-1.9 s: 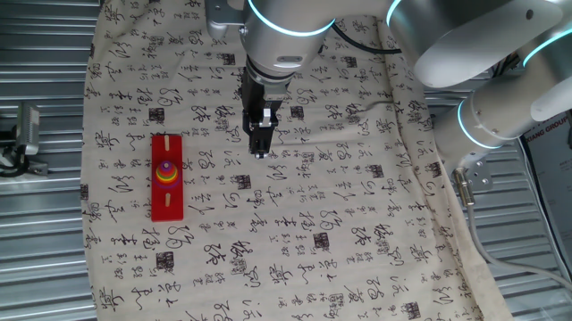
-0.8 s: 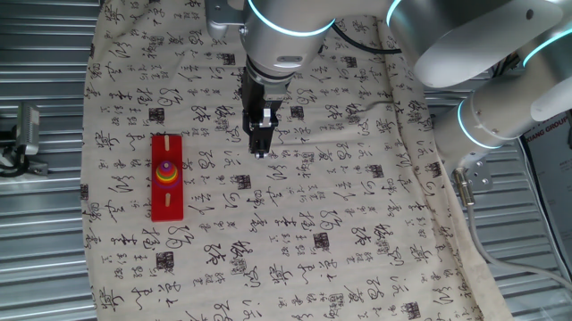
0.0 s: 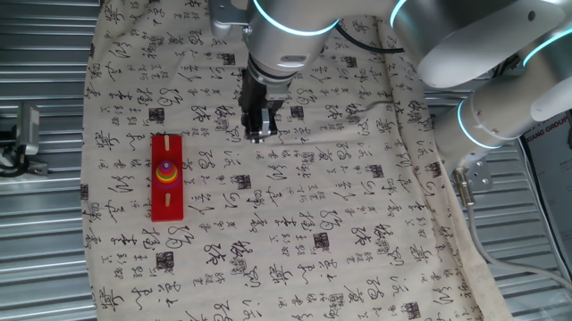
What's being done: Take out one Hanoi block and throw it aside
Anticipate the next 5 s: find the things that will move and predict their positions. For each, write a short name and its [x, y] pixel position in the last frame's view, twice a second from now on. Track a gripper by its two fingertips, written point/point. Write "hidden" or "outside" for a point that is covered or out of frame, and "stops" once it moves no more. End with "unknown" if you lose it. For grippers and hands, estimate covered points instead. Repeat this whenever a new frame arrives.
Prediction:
gripper: [249, 139]/[246, 121] [249, 130]/[249, 130] [248, 130]/[248, 130] [247, 130]/[247, 130] [242, 131]/[242, 131] [235, 132]/[235, 132] [229, 135]/[229, 135] [218, 139]/[218, 139] [208, 144]/[208, 144] [202, 149]/[202, 149] [197, 152]/[197, 150]

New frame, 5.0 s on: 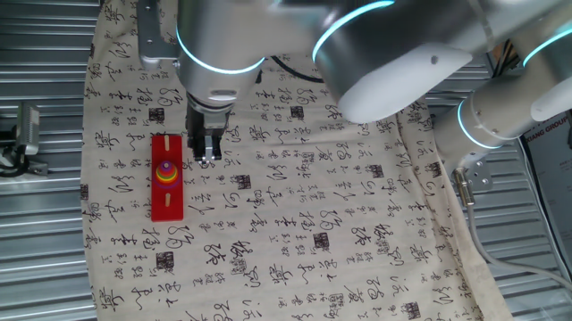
gripper: [197, 152]/[197, 150] [193, 157]/[192, 148] [184, 157]/[183, 147] [181, 161]/[180, 151] [176, 161]/[175, 151] stops

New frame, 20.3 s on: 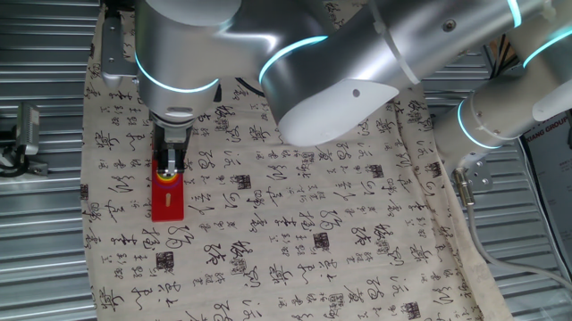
small purple Hanoi ring: [167, 166] [168, 165] [169, 164] [175, 164] [183, 163] [188, 162] [194, 162] stops
gripper: [165, 168]/[164, 160] [165, 168]/[165, 160] [168, 167]/[168, 158] [172, 167]/[172, 159] [182, 165]/[182, 157] [192, 164]/[191, 157] stops

